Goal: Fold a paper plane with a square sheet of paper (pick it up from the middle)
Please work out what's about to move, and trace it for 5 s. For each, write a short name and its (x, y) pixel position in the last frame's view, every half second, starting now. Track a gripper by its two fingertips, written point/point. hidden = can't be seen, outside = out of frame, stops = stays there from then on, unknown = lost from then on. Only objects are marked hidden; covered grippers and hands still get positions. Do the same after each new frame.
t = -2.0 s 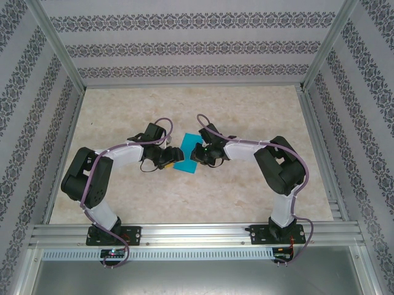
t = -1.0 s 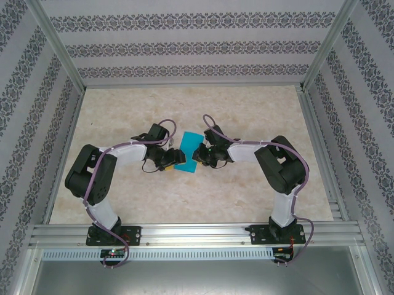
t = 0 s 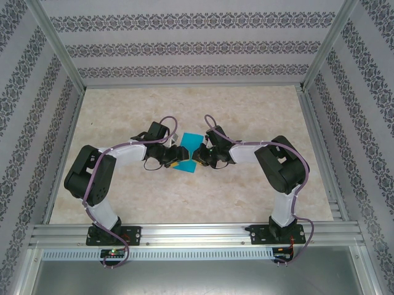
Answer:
robot's left gripper: (180, 163)/(189, 159) (181, 163)/(187, 159) (182, 163)/(188, 160) (187, 161)/(193, 157) (187, 160)/(193, 156) (188, 159)/(190, 157) (188, 159)/(190, 157) (189, 162)/(191, 160) (190, 161)/(192, 160) stops

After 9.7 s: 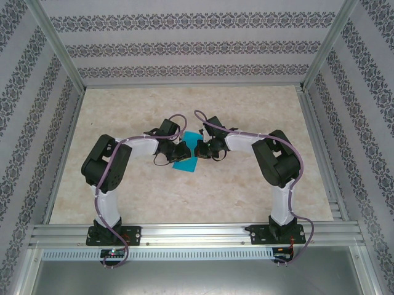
robot's left gripper: (188, 158)/(190, 157) (187, 157)/(189, 156) (184, 153)/(186, 152) (181, 152)/(184, 151) (178, 149)/(181, 148) (177, 146)/(178, 146) (184, 152)/(184, 152) stops
robot's right gripper: (196, 156)/(196, 156) (196, 157)/(196, 157) (196, 157)/(197, 157) (197, 157)/(197, 157) (197, 157)/(197, 157) (197, 157)/(197, 157) (197, 157)/(197, 157) (199, 157)/(200, 157) (188, 161)/(189, 161) (186, 160)/(186, 160) (188, 164)/(188, 164)

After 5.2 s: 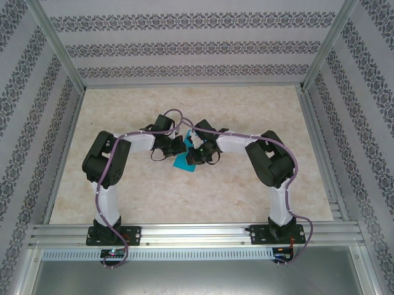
robot's left gripper: (185, 152)/(185, 152) (185, 152)/(185, 152) (185, 152)/(186, 152) (186, 152)/(186, 152) (186, 152)/(186, 152) (186, 152)/(186, 152) (187, 153)/(188, 153) (190, 162)/(190, 162) (190, 161)/(190, 161) (190, 159)/(190, 159) (183, 148)/(183, 148)
robot's right gripper: (188, 165)/(188, 165) (192, 172)/(193, 172) (188, 161)/(189, 161) (189, 167)/(189, 167) (192, 170)/(192, 170) (192, 167)/(192, 167) (193, 168)/(194, 168) stops

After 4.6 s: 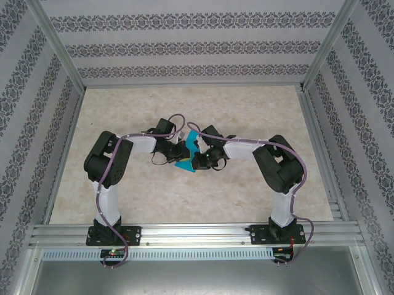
folded turquoise paper: (192, 151) (192, 152) (192, 152) (192, 152) (192, 152) (192, 152) (192, 152) (192, 152) (191, 149) (190, 140) (179, 132)
robot's left gripper: (189, 158)/(189, 158) (183, 148)/(183, 148) (175, 139)/(180, 136) (172, 151)/(179, 148) (180, 155)/(186, 151) (184, 157)/(190, 154) (189, 154)/(194, 151) (188, 154)/(194, 152) (189, 155)/(192, 153) (190, 149)/(190, 149) (179, 124)/(179, 124)
robot's right gripper: (194, 171)/(195, 171) (194, 170)/(195, 170) (190, 160)/(196, 161) (197, 151)/(204, 153) (197, 155)/(201, 156) (200, 156)/(201, 156) (200, 156)/(201, 156) (200, 155)/(201, 156) (200, 155)/(201, 156) (211, 134)/(221, 139) (222, 129)/(239, 136)

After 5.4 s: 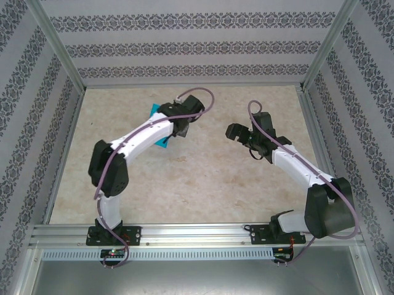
folded turquoise paper: (162, 126) (169, 133) (178, 135) (186, 142) (187, 143) (187, 143) (187, 147) (192, 151) (197, 155) stops
robot's left gripper: (170, 126)/(170, 126) (176, 137)/(176, 137) (187, 148)/(187, 148) (195, 146)/(205, 151) (162, 140)/(182, 139) (134, 147)/(154, 140) (141, 147)/(160, 139) (154, 145)/(169, 138) (187, 150)/(193, 149) (193, 152)/(197, 151) (193, 152)/(197, 150)
robot's right gripper: (230, 131)/(247, 139) (242, 133)/(259, 143) (243, 134)/(260, 144) (243, 135)/(260, 145) (208, 137)/(215, 139) (171, 145)/(177, 146) (176, 157)/(183, 156) (190, 170)/(198, 168) (203, 159)/(215, 162) (203, 165)/(213, 170) (204, 169)/(208, 171)

